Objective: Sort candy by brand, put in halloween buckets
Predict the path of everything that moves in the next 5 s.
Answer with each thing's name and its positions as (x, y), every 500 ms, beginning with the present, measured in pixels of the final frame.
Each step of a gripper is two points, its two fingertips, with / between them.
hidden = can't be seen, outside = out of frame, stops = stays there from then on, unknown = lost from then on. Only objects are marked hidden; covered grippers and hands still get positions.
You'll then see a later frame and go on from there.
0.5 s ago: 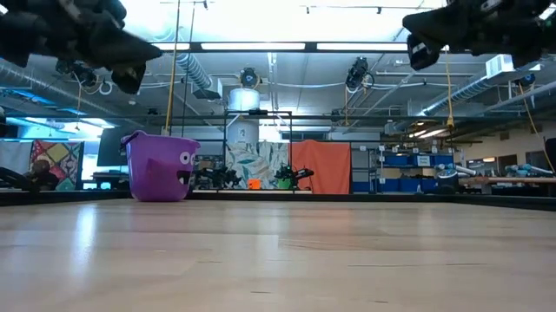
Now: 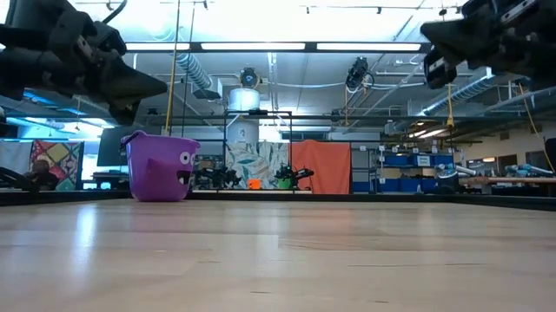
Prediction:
robot's left gripper: (166, 85)/(166, 84) (159, 79)/(159, 79) (141, 68)/(141, 68) (142, 70)/(141, 70) (140, 62)/(140, 62) (146, 71)/(146, 71) (145, 70)/(145, 70) (140, 67)/(140, 67) (140, 76)/(140, 76) (138, 73)/(138, 72) (134, 76)/(133, 75)
robot's right gripper: (420, 27)/(420, 28) (422, 35)/(421, 36) (431, 26)/(431, 27) (438, 39)/(437, 39) (439, 36)/(439, 36) (441, 36)/(440, 36) (439, 43)/(439, 43) (444, 35)/(443, 35) (445, 51)/(444, 51) (453, 41)/(453, 42) (465, 21)/(463, 22)

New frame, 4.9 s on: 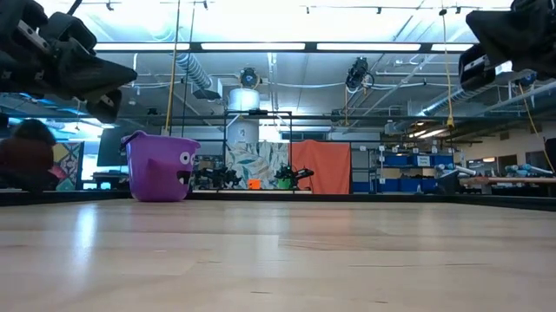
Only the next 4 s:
robot's left gripper: (133, 75)/(132, 74) (135, 76)/(135, 76) (136, 70)/(135, 69) (136, 59)/(136, 58) stops
robot's right gripper: (466, 20)/(464, 21) (455, 45)/(453, 46) (452, 47)/(450, 49) stops

